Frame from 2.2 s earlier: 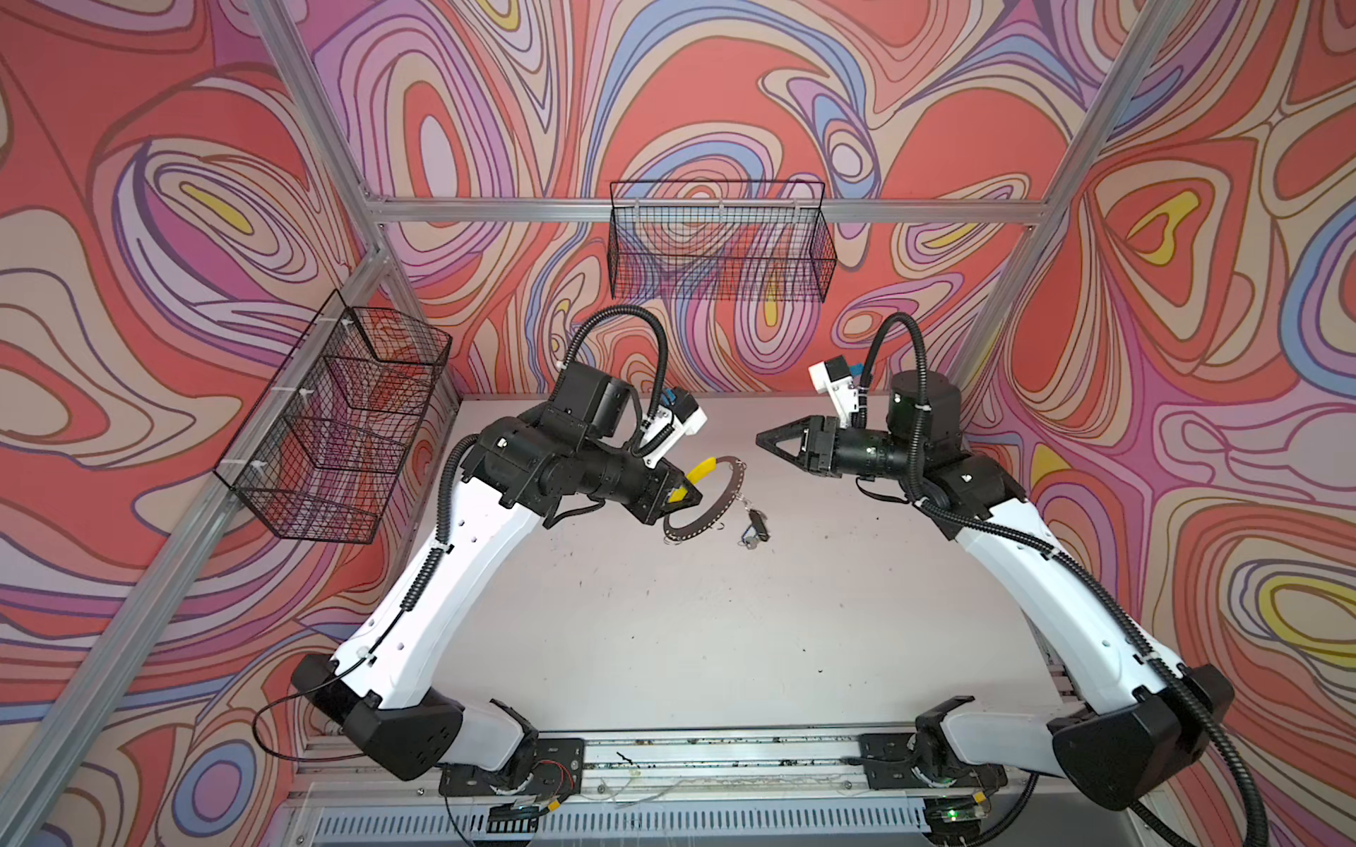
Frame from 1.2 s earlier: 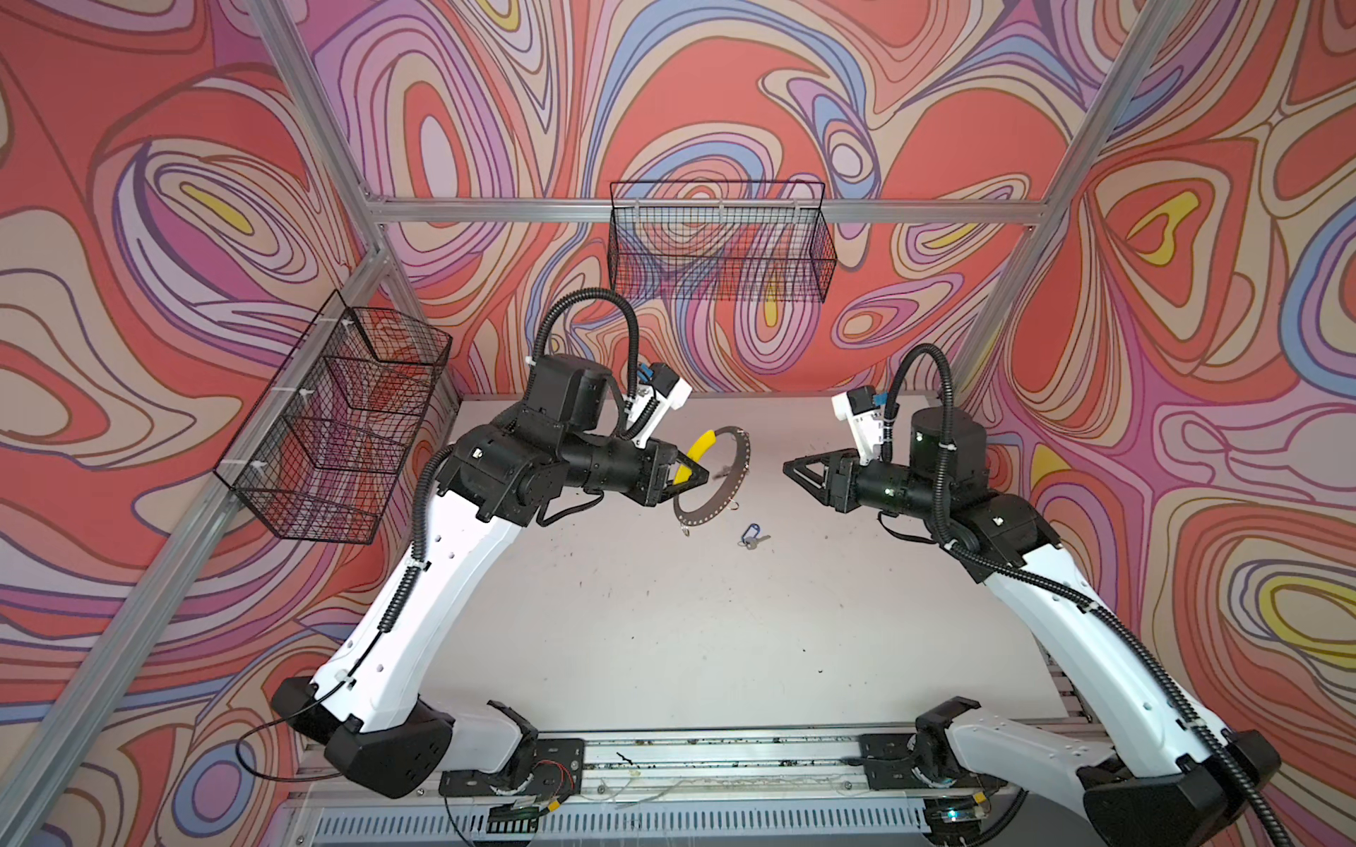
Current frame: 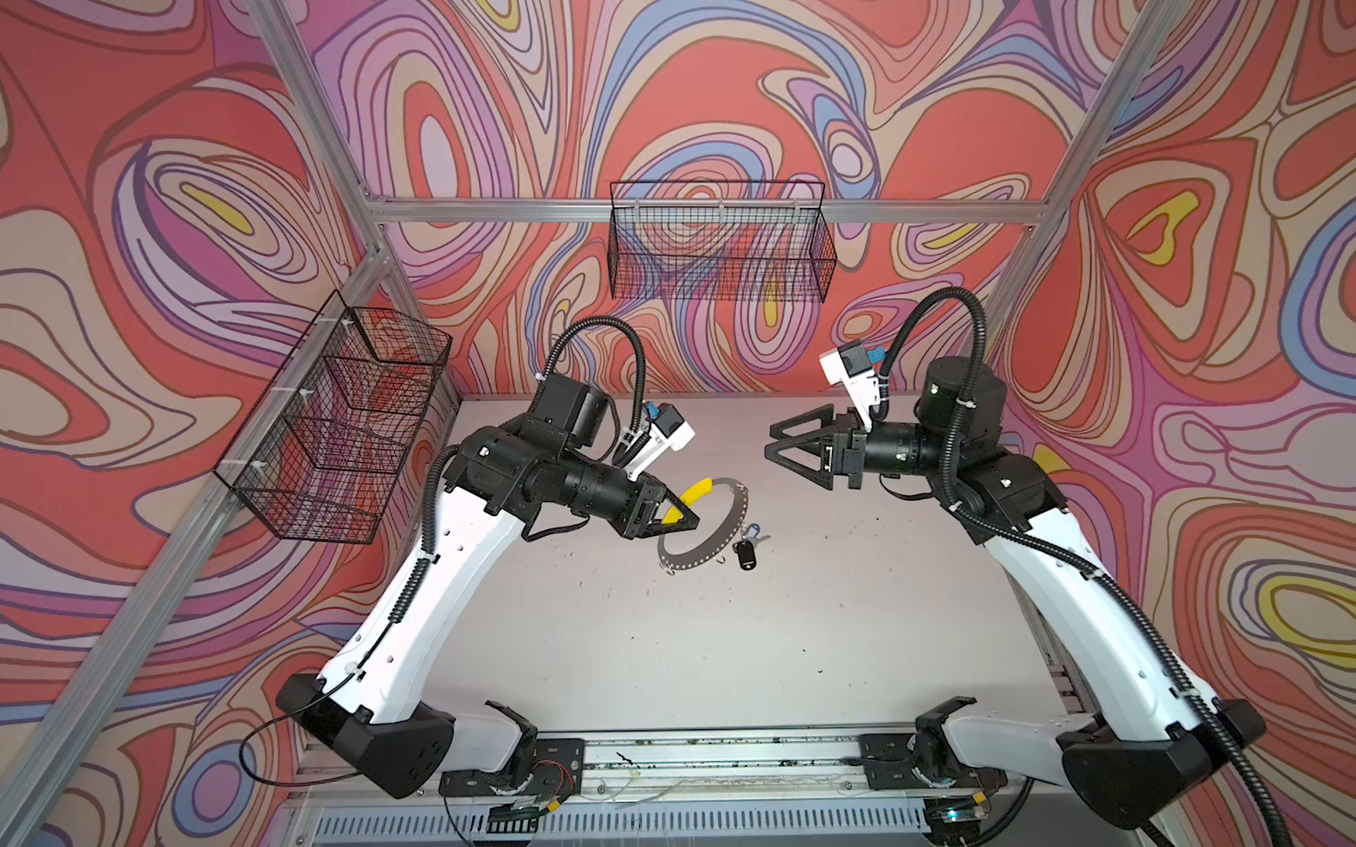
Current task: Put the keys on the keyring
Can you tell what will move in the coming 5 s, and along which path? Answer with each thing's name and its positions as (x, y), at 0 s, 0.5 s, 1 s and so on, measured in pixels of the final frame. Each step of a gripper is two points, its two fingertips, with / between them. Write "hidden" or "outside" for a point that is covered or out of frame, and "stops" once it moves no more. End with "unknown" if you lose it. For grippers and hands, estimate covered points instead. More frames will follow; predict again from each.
large metal keyring with yellow handle: (703, 523) (699, 534) (695, 542) (691, 539) (680, 511) (670, 451) (659, 442) (655, 439) (653, 435) hidden hidden
key with black tag: (746, 553) (742, 564) (741, 576) (734, 570) (717, 534) (697, 440) hidden (678, 420) (682, 421) hidden hidden
robot's left gripper: (694, 522)/(696, 523) (689, 541)/(690, 542) (687, 540)/(688, 541) (684, 539)/(686, 541) (676, 503)/(678, 504) (667, 452)/(669, 452) (655, 440)/(657, 439) (656, 441)/(658, 439) (661, 440)/(663, 439) (663, 440)/(665, 438) (664, 442)/(678, 431)
robot's right gripper: (765, 451)/(770, 433) (717, 506)/(720, 490) (730, 517)/(730, 511) (751, 503)/(752, 499) (745, 490)/(751, 480) (740, 477)/(749, 465) (671, 488)/(693, 460) (649, 492)/(672, 464) (660, 468)/(660, 468) (662, 466)/(662, 466) (676, 458)/(676, 458)

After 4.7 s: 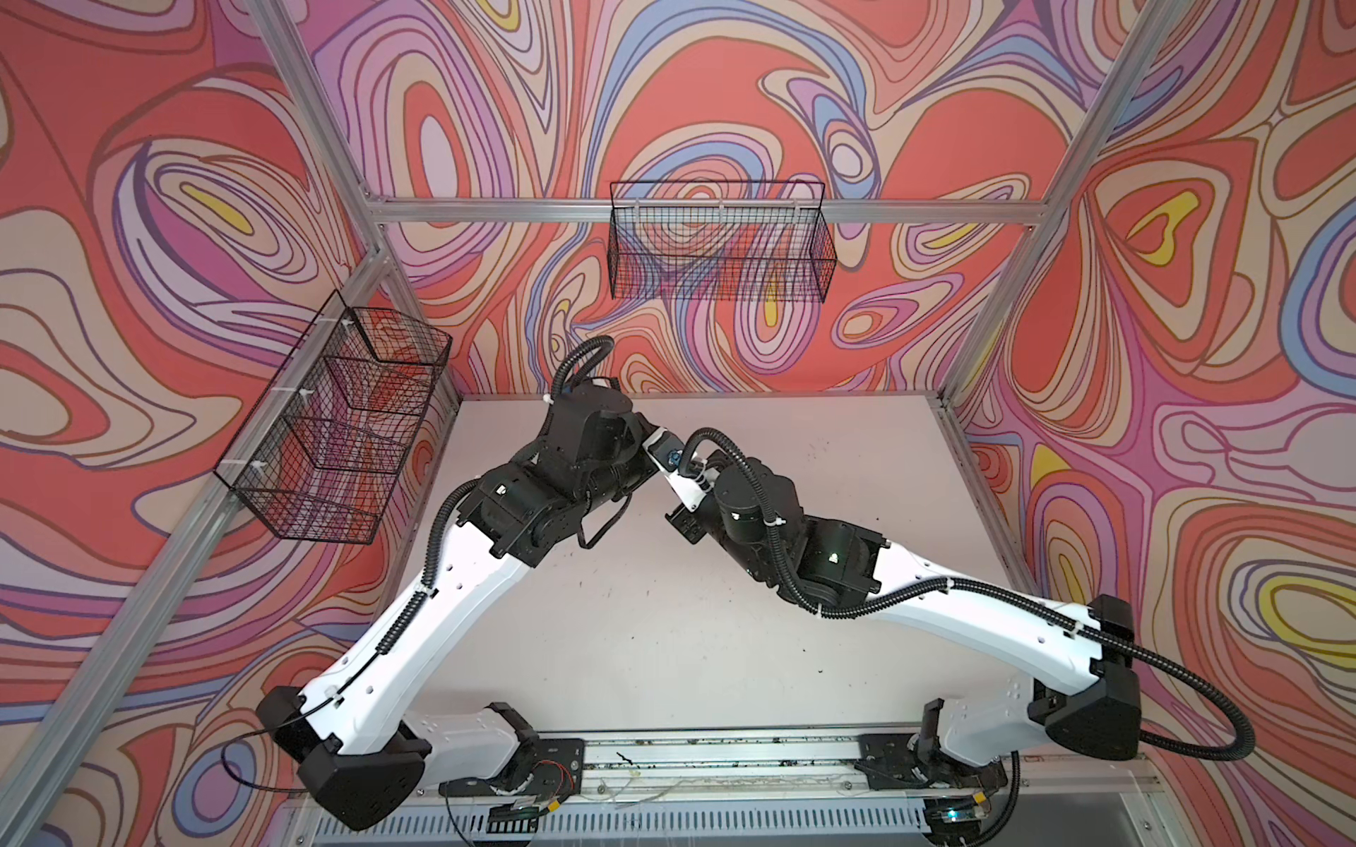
large metal keyring with yellow handle: hidden hidden (706, 462) (690, 481) (679, 494) (678, 497) (675, 493) (678, 500) (678, 518) (683, 531) (690, 541)
key with black tag: hidden hidden (665, 495) (672, 549) (657, 567) (655, 569) (662, 542) (672, 542) (647, 573) (653, 587) (668, 591)
robot's left gripper: (661, 440)/(670, 433) (655, 445)/(671, 430) (598, 438)/(614, 426) (633, 467)/(650, 476) (650, 480)/(657, 486) (655, 486)/(655, 487) (652, 482)/(653, 483) (659, 488)/(660, 489) (661, 506)/(662, 507) (665, 520)/(666, 522) (672, 530)/(672, 532)
robot's right gripper: (667, 462)/(667, 461) (678, 465)/(678, 465) (703, 451)/(703, 451) (704, 454)/(704, 454) (698, 466)/(698, 466) (698, 464)/(698, 464) (712, 449)/(729, 432) (742, 470)/(759, 457) (758, 478)/(775, 468) (754, 496)/(771, 489) (761, 495)/(776, 491)

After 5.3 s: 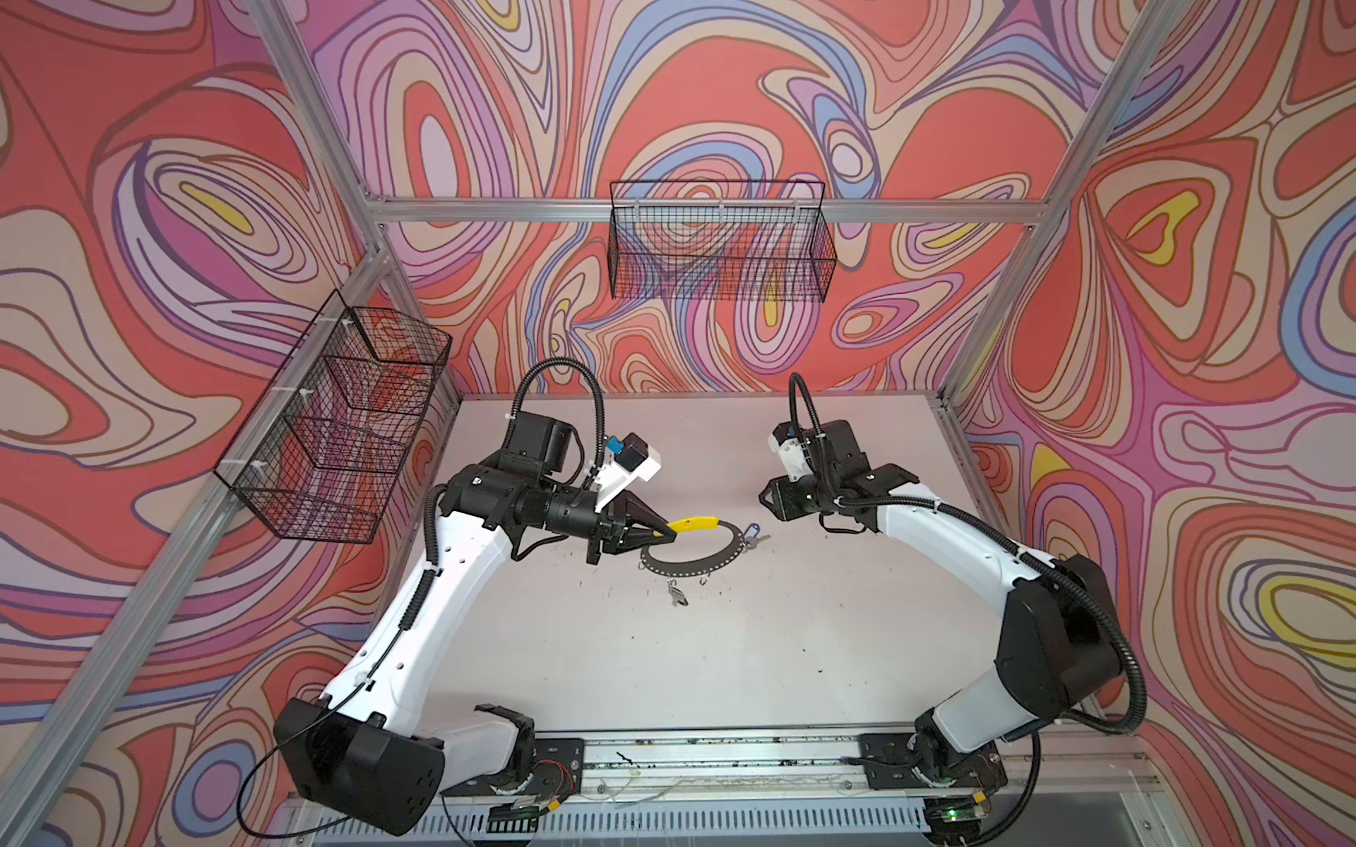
key with black tag: (676, 593) (672, 603) (667, 608) (666, 610) (665, 613) (663, 614) (662, 611) (659, 602) (661, 616) (665, 605) (672, 585)
key with blue tag: (754, 536) (754, 536) (754, 536) hidden hidden hidden hidden hidden hidden (746, 537) (755, 498)
robot's right gripper: (761, 499)/(777, 495) (762, 518)/(773, 515) (752, 545)/(764, 538) (745, 547)/(758, 536) (742, 551)/(753, 541) (741, 552)/(750, 542) (746, 544)/(746, 544) (739, 546)/(739, 546) (745, 551)/(745, 551) (752, 529)/(752, 529) (766, 483)/(766, 483)

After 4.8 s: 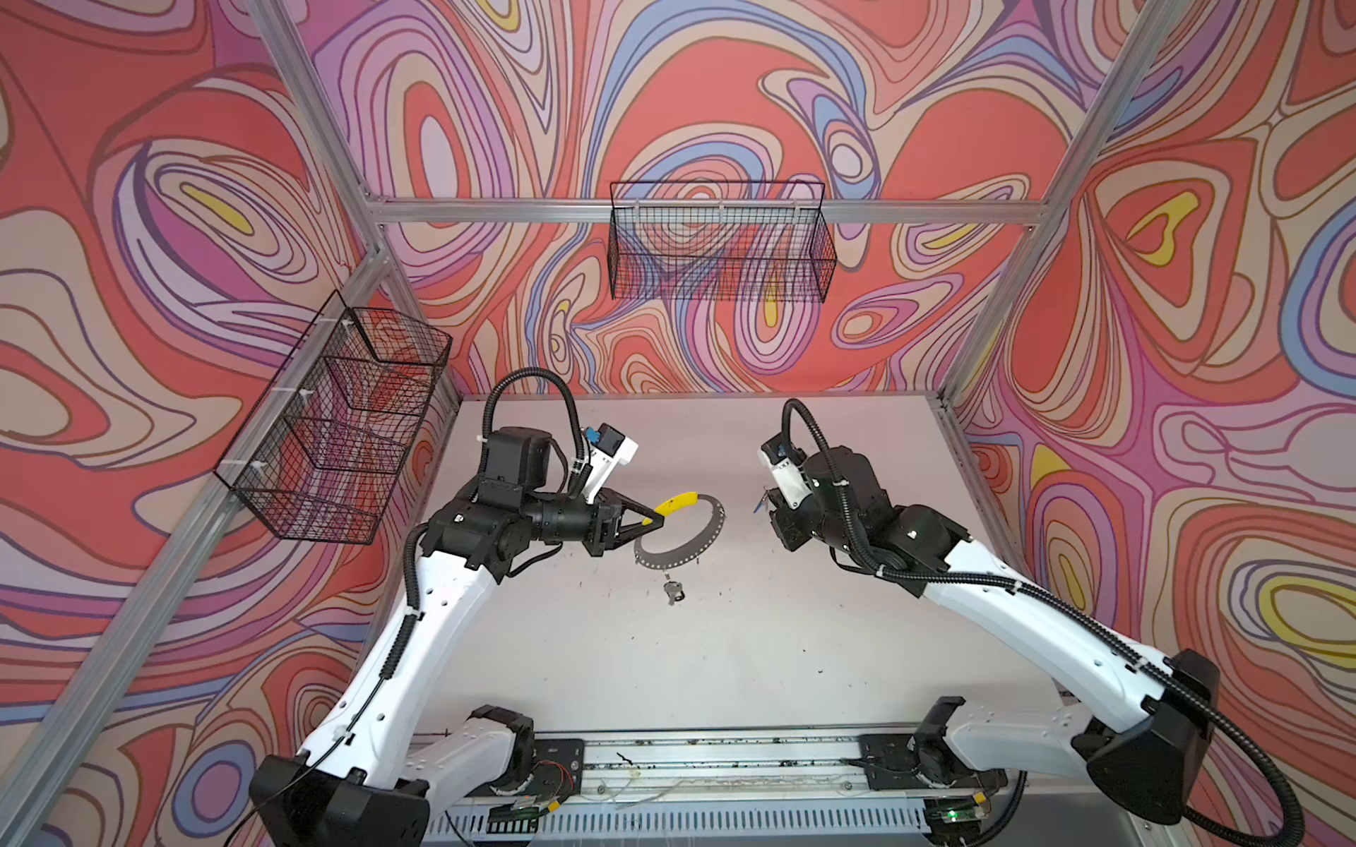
large metal keyring with yellow handle: (680, 529) (682, 521) (682, 517) (684, 513) (683, 511) (681, 509) (680, 507) stops
key with black tag: (674, 591) (668, 573) (666, 566) stops
robot's left gripper: (660, 520)/(661, 520) (661, 506)/(662, 506) (661, 506)/(662, 506) (661, 503)/(662, 504) (662, 500)/(662, 500) (660, 498)/(661, 499) (659, 496)/(659, 497) stops
robot's right gripper: (770, 495)/(770, 495) (748, 482)/(748, 482) (743, 484)/(743, 484) (740, 492)/(740, 492) (737, 498)/(737, 498) (737, 498)/(737, 498) (736, 500)/(736, 500) (735, 502)/(735, 502) (735, 507)/(735, 507) (735, 510)/(735, 510) (729, 517)/(744, 501)

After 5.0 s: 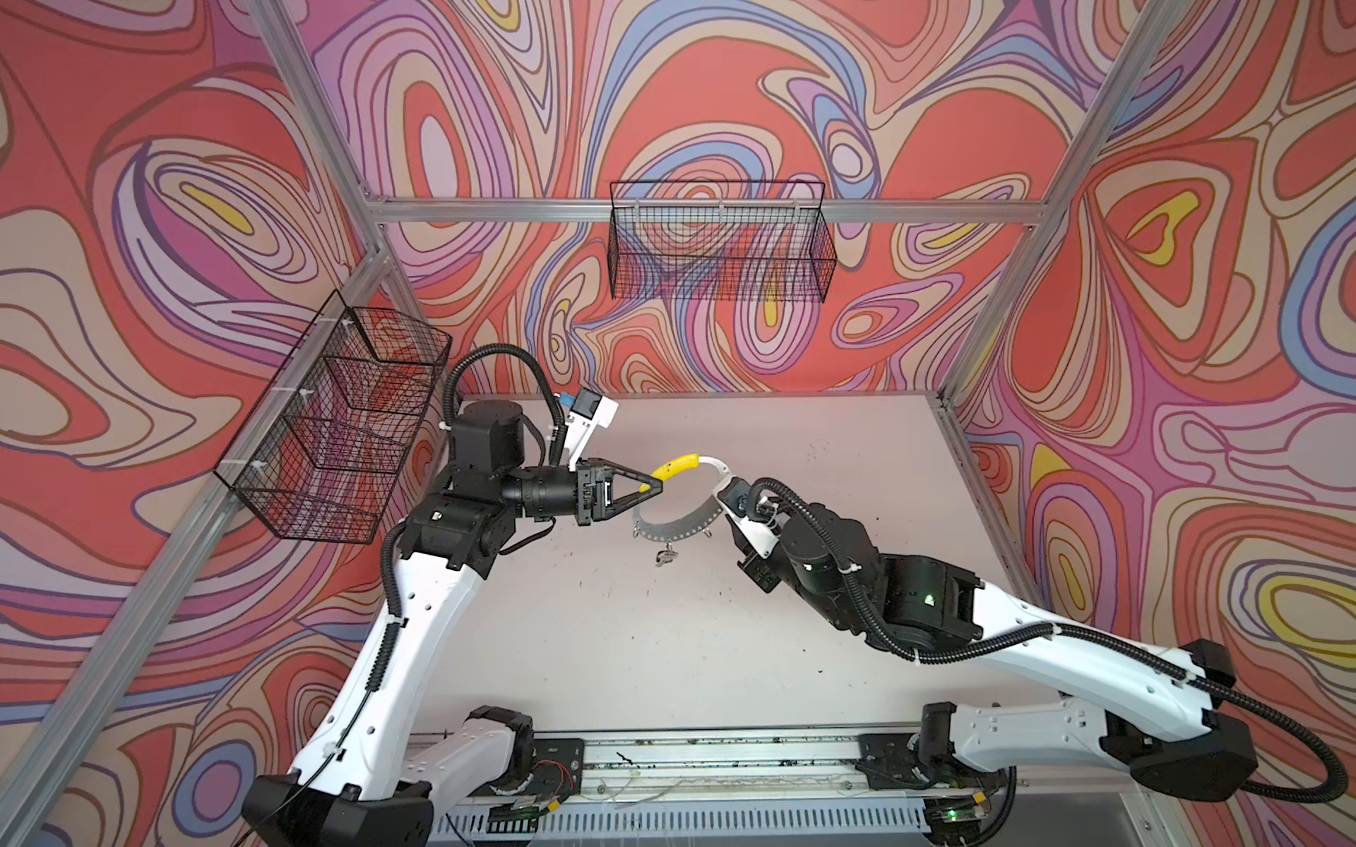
large metal keyring with yellow handle: (682, 498) (678, 487) (676, 506) (674, 511) (672, 516) (671, 515) (670, 513) (672, 515) stops
robot's right gripper: (729, 517)/(744, 501) (734, 512)/(741, 505) (732, 500)/(741, 491) (727, 521)/(738, 507) (711, 528)/(723, 512) (711, 519)/(717, 511) (714, 512)/(716, 509) (713, 515)/(719, 508) (717, 511)/(720, 506) (718, 513)/(718, 513) (721, 526)/(721, 526)

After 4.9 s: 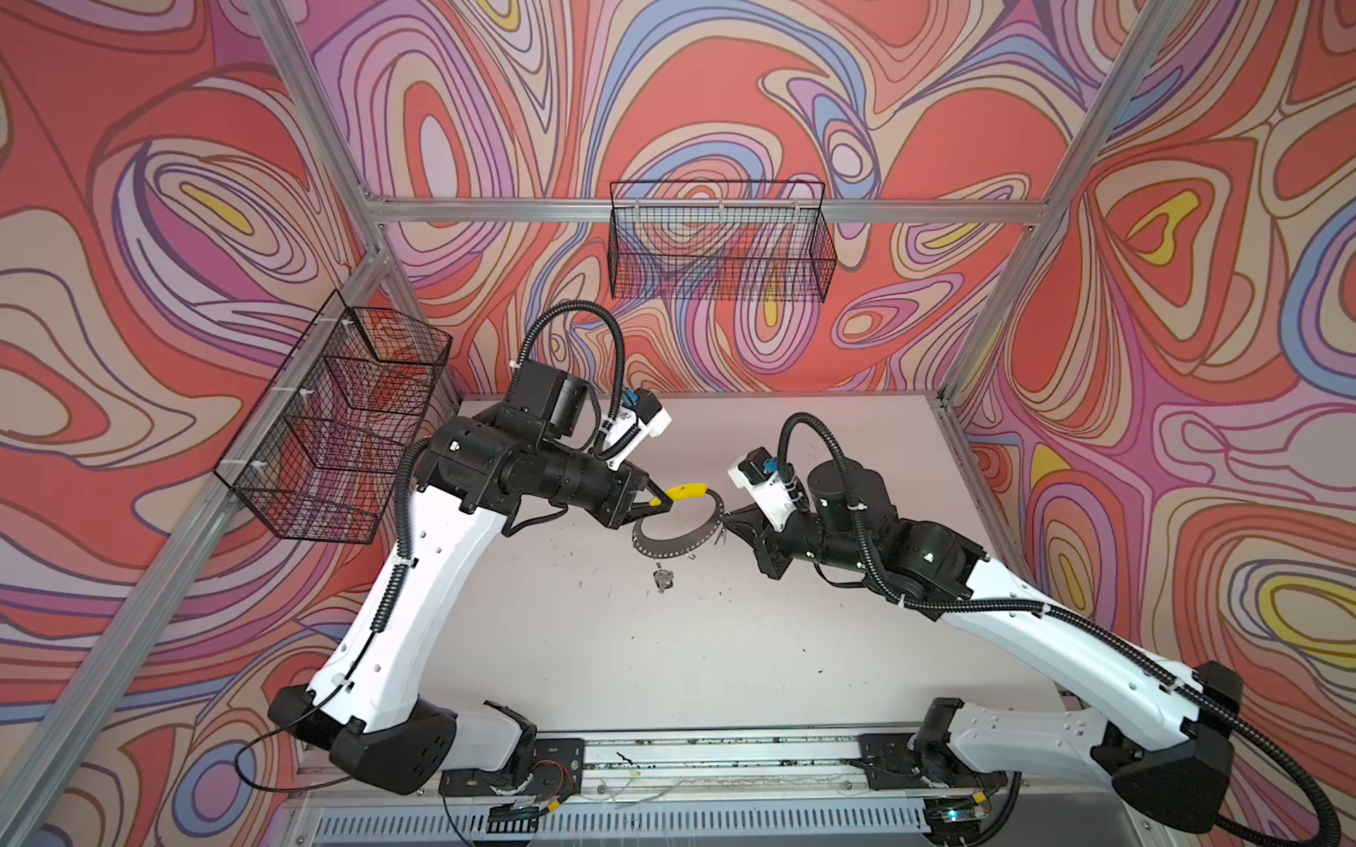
large metal keyring with yellow handle: (678, 521) (640, 536) (708, 576) (688, 567) (683, 559) (703, 547) (703, 540) (701, 535) (701, 532) (703, 540) (706, 548)
key with black tag: (663, 578) (612, 576) (712, 614) (673, 607) (655, 592) (709, 565) (708, 566) (704, 571) (679, 562) (687, 582) (703, 606)
key with blue tag: (720, 534) (697, 557) (733, 608) hidden hidden hidden hidden (684, 548) (684, 548) (683, 539) (682, 529)
robot's left gripper: (668, 504)/(670, 505) (631, 501)/(637, 499) (617, 515)/(633, 506) (628, 533)/(650, 537) (637, 560)/(656, 571) (658, 541)/(674, 556) (667, 534)/(681, 549) (682, 527)/(686, 533) (685, 533)/(685, 533) (684, 533)/(684, 533) (685, 552)/(685, 552)
robot's right gripper: (723, 522)/(723, 522) (696, 548)/(696, 548) (683, 567)/(683, 567) (691, 546)/(691, 546) (691, 537)/(691, 537) (692, 531)/(692, 531) (690, 528)/(690, 528) (687, 527)/(687, 527) (684, 519)/(687, 521) (701, 491)/(717, 489) (718, 528)/(733, 511)

